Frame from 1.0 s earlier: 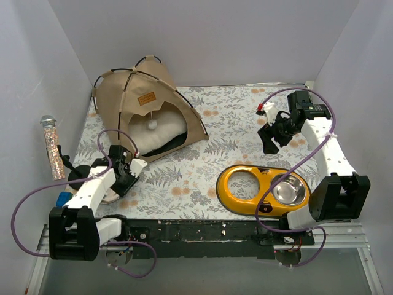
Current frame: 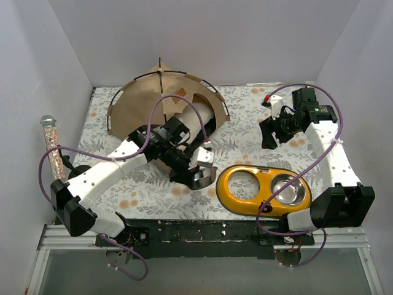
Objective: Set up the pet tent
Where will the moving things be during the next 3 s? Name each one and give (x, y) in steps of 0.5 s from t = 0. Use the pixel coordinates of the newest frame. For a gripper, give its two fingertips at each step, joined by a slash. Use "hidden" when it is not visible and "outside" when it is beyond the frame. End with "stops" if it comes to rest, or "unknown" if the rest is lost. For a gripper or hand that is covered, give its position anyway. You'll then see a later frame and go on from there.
tan fabric pet tent: (166, 116) (166, 116) (166, 116) (164, 116) (153, 119) stops
stainless steel bowl: (202, 177) (225, 181) (243, 184) stops
robot's left gripper: (194, 185)/(193, 187) (234, 188)/(233, 190) (239, 184)/(235, 198) (186, 157)/(190, 166) (133, 148)/(141, 159) (144, 93)/(162, 103) (136, 83)/(157, 82)
robot's right gripper: (262, 146)/(275, 137) (277, 131)/(293, 127) (276, 130)/(292, 127) (271, 125)/(285, 122) (235, 123)/(245, 116) (223, 106)/(234, 97) (239, 103)/(255, 93)

